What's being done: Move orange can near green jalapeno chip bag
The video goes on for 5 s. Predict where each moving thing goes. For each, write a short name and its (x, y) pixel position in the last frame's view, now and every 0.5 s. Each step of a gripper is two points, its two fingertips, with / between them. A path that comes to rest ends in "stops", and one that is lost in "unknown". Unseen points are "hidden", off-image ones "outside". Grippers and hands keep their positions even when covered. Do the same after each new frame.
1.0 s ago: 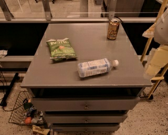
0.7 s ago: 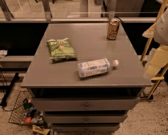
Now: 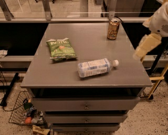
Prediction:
orange soda can: (113, 29) (113, 29) (113, 29) (113, 29) (113, 29) (113, 29) (112, 29) (109, 29) (106, 29) (105, 22) (99, 19)
robot gripper: (135, 58)/(143, 24) (127, 41)/(140, 20) (119, 30)/(130, 18) (118, 29)/(128, 18) (114, 29)/(123, 17) (106, 28)/(113, 17) (101, 28)/(108, 18) (99, 27)/(105, 19) (101, 26)/(103, 21) (100, 20)/(104, 15) (94, 16)/(98, 11)

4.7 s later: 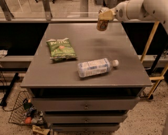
orange soda can: (103, 19) (96, 19) (89, 22) (82, 28) (75, 34) (75, 39) (74, 40) (74, 40) stops
green jalapeno chip bag: (61, 50) (61, 50) (61, 50) (61, 50) (61, 50) (61, 50) (60, 50) (59, 50) stops
robot gripper: (99, 17)/(103, 12) (92, 16)/(96, 11) (85, 20)/(88, 14) (77, 26)/(80, 20) (71, 32)/(73, 26) (70, 39)/(73, 32) (69, 39)/(72, 32) (69, 40)/(71, 32) (68, 40)/(70, 33) (67, 43)/(72, 31) (70, 45)/(79, 29)

